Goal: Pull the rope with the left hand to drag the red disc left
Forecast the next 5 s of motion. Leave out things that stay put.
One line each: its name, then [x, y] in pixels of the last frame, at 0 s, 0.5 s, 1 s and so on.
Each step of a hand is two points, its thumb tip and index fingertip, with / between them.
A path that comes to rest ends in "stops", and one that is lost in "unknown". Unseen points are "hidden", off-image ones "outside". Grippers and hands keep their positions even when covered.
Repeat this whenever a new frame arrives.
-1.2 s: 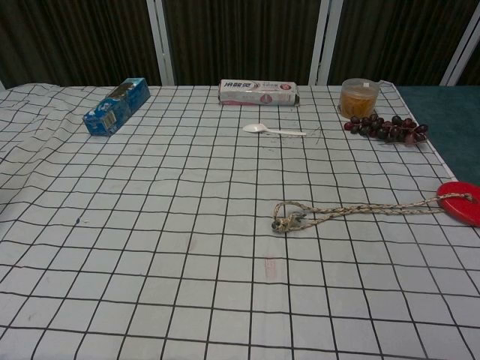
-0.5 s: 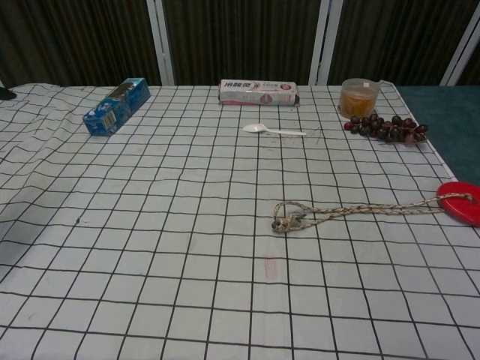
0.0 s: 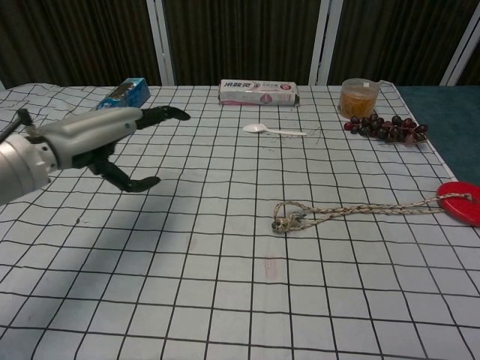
red disc: [470, 204] [470, 204] [470, 204] [470, 204] [470, 204] [470, 204] [470, 204] [470, 204] [470, 204] [448, 205] [288, 204]
beige braided rope: [359, 211] [359, 211] [359, 211] [359, 211] [359, 211] [359, 211] [359, 211] [362, 209] [366, 206] [337, 199] [177, 178]
left robot hand: [160, 179]/[190, 118] [246, 198]/[272, 143] [281, 216]/[302, 164] [287, 219]/[299, 189] [294, 205]/[289, 196] [298, 197]/[278, 202] [289, 210]/[273, 212] [286, 220]/[281, 213] [289, 213]/[285, 209] [244, 195]/[243, 190] [82, 153]/[86, 146]

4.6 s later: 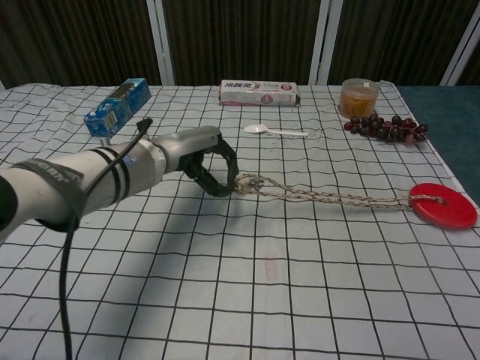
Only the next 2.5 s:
red disc: [443, 205] [250, 204] [80, 194] [30, 190] [26, 190] [26, 190]
beige braided rope: [330, 197] [139, 174] [20, 145] [0, 145] [18, 153] [36, 160]
left robot hand: [233, 191]/[233, 185] [44, 144]/[49, 136] outside outside outside outside

